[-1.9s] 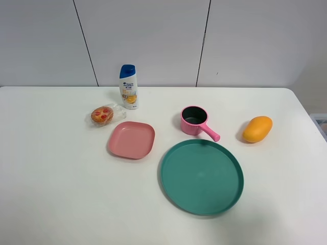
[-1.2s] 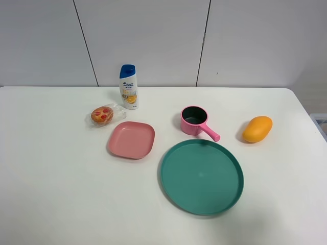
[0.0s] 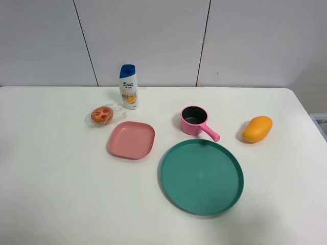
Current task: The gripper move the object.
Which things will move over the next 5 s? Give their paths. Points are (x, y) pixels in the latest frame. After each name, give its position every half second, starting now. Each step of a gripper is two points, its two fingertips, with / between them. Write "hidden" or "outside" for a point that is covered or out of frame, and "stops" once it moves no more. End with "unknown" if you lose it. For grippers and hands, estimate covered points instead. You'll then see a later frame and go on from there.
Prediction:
black robot gripper: outside outside (100, 92)/(98, 90) (103, 98)/(99, 91) (106, 112)/(101, 102) (106, 119)/(103, 108) (114, 119)/(111, 108) (116, 116)/(114, 107) (119, 119)/(116, 109) (120, 121)/(117, 110) (121, 118)/(113, 110)

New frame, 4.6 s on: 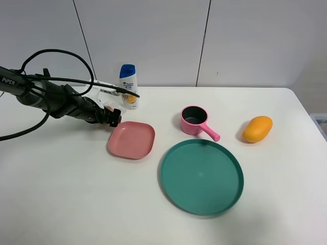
plastic-wrapped pastry with red toppings: (107, 114) (110, 111) (114, 107) (120, 103) (160, 120) (213, 143) (215, 152) (214, 151) (212, 151) (212, 165) (211, 175)
black robot gripper: (120, 121)/(117, 110) (121, 117)/(114, 108) (123, 110)/(116, 101) (124, 108)/(118, 98) (156, 129)/(150, 116) (205, 153)/(199, 138) (210, 160)/(203, 147) (212, 159)/(205, 146) (211, 161)/(204, 147) (208, 173)/(202, 160) (206, 182)/(200, 169)

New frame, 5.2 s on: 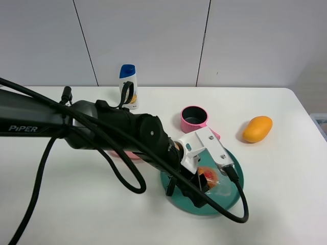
plastic-wrapped pastry with red toppings: (210, 179) (208, 162) (200, 171) (201, 170) (201, 170) (196, 172) stops
black robot gripper: (205, 185)/(200, 171) (201, 169)/(197, 156) (197, 178)/(194, 165) (197, 177)/(194, 164) (197, 177)/(194, 164) (205, 175)/(193, 158) (216, 131)/(198, 125) (182, 64)/(162, 66) (88, 21)/(74, 25) outside outside

